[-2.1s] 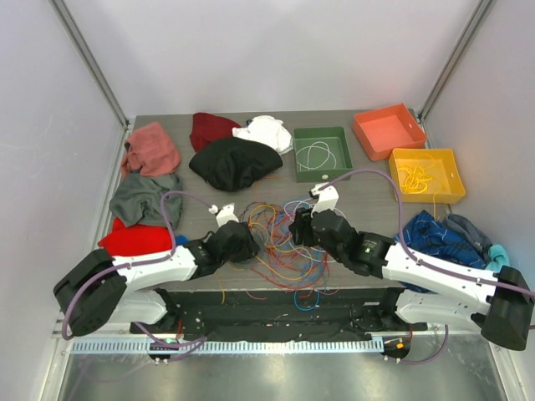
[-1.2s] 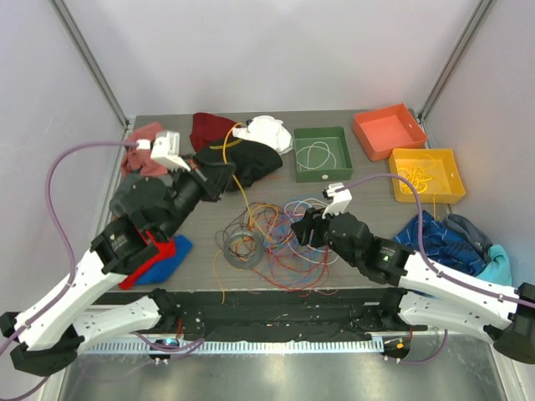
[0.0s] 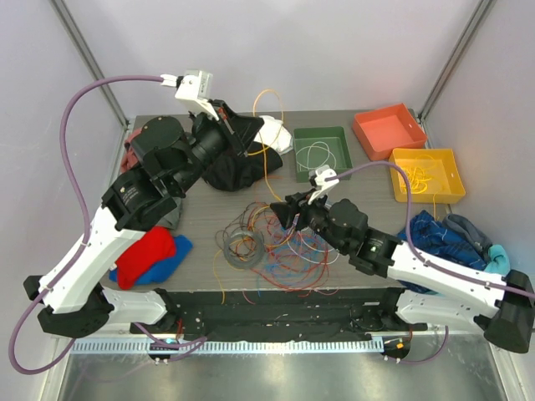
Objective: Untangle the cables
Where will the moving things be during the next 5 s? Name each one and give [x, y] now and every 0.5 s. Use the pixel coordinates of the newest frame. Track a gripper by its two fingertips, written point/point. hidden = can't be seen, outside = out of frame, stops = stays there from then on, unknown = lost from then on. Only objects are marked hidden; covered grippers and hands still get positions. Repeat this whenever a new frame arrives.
yellow cable: [267, 146] [269, 148] [343, 149] [361, 154] [373, 103] [419, 132] [428, 148] [427, 165] [422, 175] [420, 182] [420, 184]
robot's left gripper: [262, 119]/[263, 119] [246, 129]/[247, 129] [254, 199]/[266, 199] [249, 209]/[269, 208] [241, 239]/[259, 238] [244, 247]/[261, 245] [246, 249]/[262, 247] [246, 250]/[263, 248] [247, 251]/[264, 249] [247, 250]/[263, 248] [247, 254]/[264, 253]
robot's right gripper: [272, 204]/[287, 197] [295, 188]/[296, 188] [374, 113]/[374, 113] [391, 86]/[391, 86] [426, 34]/[426, 35] [458, 35]/[458, 35] [489, 55]/[489, 55] [484, 79]/[484, 79] [456, 144]/[456, 144] [425, 174]/[425, 174] [415, 164]/[415, 164]

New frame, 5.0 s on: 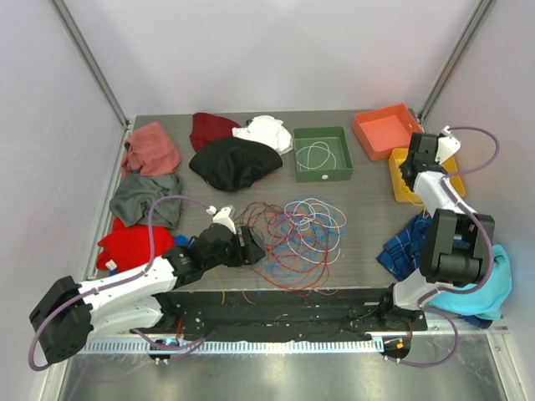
blue cable: [297, 242] [297, 242] [297, 242] [297, 242] [297, 242] [297, 242] [297, 242] [297, 242] [297, 242] [299, 231] [317, 163]
robot's left gripper: [247, 254]/[264, 252] [248, 254]/[265, 252] [248, 253]/[265, 252] [249, 248]/[266, 247] [247, 246]/[264, 244] [229, 246]/[248, 242] [211, 249]/[228, 243] [222, 245]/[239, 239] [222, 245]/[238, 238] [219, 245]/[235, 239] [220, 240]/[236, 235]
robot's right gripper: [413, 171]/[413, 171] [426, 158]/[426, 158] [426, 164]/[426, 164] [420, 163]/[433, 175] [354, 154]/[369, 161] [293, 213]/[309, 210] [283, 238]/[298, 232] [281, 234]/[298, 228] [260, 236]/[278, 232] [269, 217]/[269, 217] [311, 123]/[312, 123]

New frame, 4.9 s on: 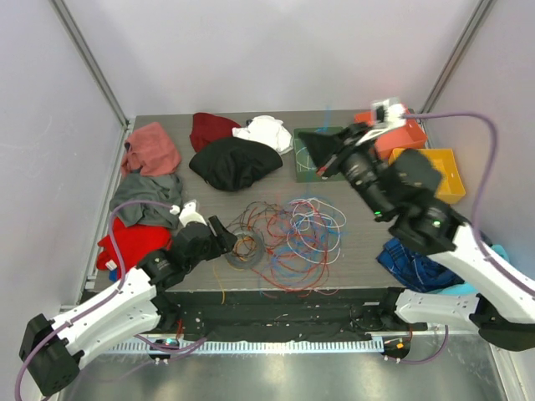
blue cable: [313, 171] [333, 134] [318, 155] [336, 149] [361, 122] [379, 109] [383, 122] [385, 131] [384, 137] stops
robot's left gripper: [219, 242]/[235, 236] [238, 227]/[254, 223] [237, 212]/[253, 211] [235, 226]/[250, 224] [228, 235]/[244, 233] [227, 243]/[243, 240] [229, 247]/[245, 244] [229, 246]/[246, 242] [230, 245]/[245, 242] stops
robot's right gripper: [301, 133]/[302, 133] [356, 69]/[356, 68] [286, 154]/[286, 154] [330, 113]/[330, 113] [367, 84]/[367, 84] [380, 78]/[381, 78] [384, 99]/[384, 99] [379, 94]/[391, 106] [381, 101]/[394, 114] [353, 125]/[368, 136] [328, 205]/[345, 210]

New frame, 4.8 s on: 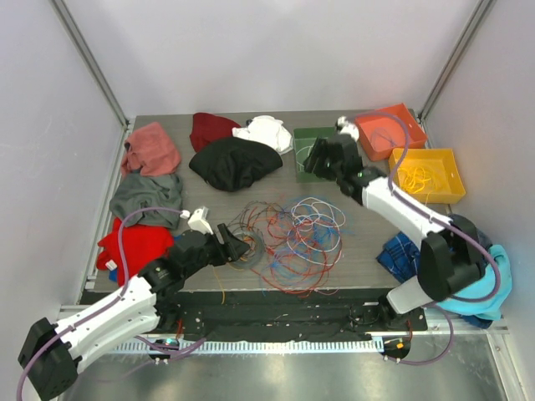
blue cable: [314, 232] [314, 232] [315, 232] [320, 219] [333, 177] [324, 174] [319, 180] [315, 190] [311, 203] [311, 172] [311, 149]
blue cable: [298, 252] [298, 252] [298, 252] [298, 252] [301, 249] [301, 249] [301, 249] [301, 248] [301, 247] [301, 243] [302, 239]
white cable: [316, 227] [316, 227] [316, 227] [315, 224] [319, 222] [315, 235] [317, 240] [318, 241] [315, 236] [302, 236] [287, 242]
robot's left gripper: [233, 248]/[248, 245] [235, 249]/[250, 245] [236, 250]/[252, 247] [236, 246]/[252, 243] [238, 228]/[253, 226] [249, 206]/[267, 213] [286, 196]/[306, 217] [292, 196]/[315, 213] [310, 185]/[310, 186] [283, 103]/[284, 103] [303, 115]/[303, 116]
robot's right gripper: [308, 163]/[324, 167] [338, 201]/[355, 207] [342, 223]/[356, 228] [345, 179]/[345, 179] [354, 102]/[354, 102] [346, 96]/[346, 96] [310, 142]/[310, 142] [310, 144]/[310, 144] [314, 159]/[322, 158] [317, 198]/[332, 197] [309, 183]/[320, 179]

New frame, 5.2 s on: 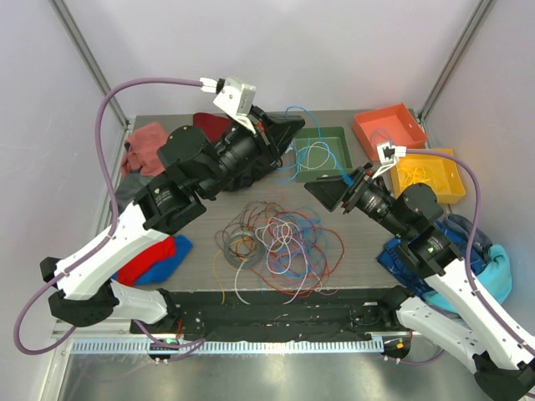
blue cable: [311, 152] [311, 160] [317, 155] [321, 161] [322, 166] [356, 136] [372, 130] [379, 134] [382, 137] stops
blue cable: [303, 236] [303, 236] [303, 236] [303, 236] [303, 236] [303, 236] [303, 236] [303, 236] [303, 236] [306, 231] [328, 211]
robot's left gripper: [304, 119]/[304, 120] [299, 140]/[300, 140] [312, 144]/[312, 144] [320, 149]/[321, 150] [326, 164]/[326, 164] [276, 176]/[303, 182] [243, 210]/[269, 213] [233, 235]/[258, 236] [236, 239]/[262, 239] [240, 239]/[264, 239] [247, 241]/[271, 240]
robot's right gripper: [307, 183]/[318, 178] [327, 179]/[341, 179] [350, 191]/[368, 194] [316, 194]/[332, 192] [311, 182]/[314, 182] [345, 155]/[345, 155] [367, 114]/[367, 115] [381, 113]/[381, 113] [372, 125]/[388, 135] [319, 139]/[338, 145] [329, 175]/[343, 178]

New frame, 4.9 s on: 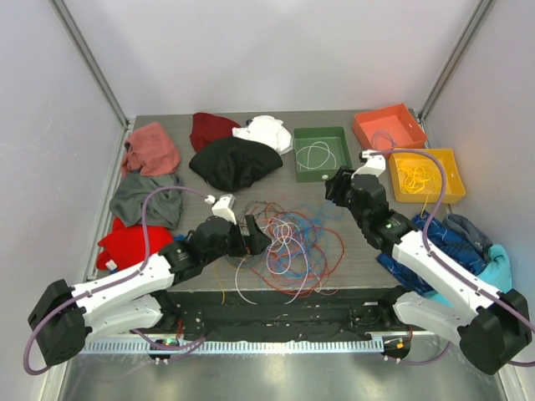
blue cable: [326, 213] [337, 205] [365, 159] [382, 134] [380, 140] stops
robot's right gripper: [328, 182]/[341, 185] [336, 174]/[349, 177] [389, 78]/[389, 78] [392, 79]/[392, 79] [378, 110]/[399, 124] [374, 103]/[395, 119] [364, 78]/[371, 100] [363, 93]/[372, 110] [384, 72]/[370, 85] [395, 43]/[374, 54] [385, 43]/[365, 53]

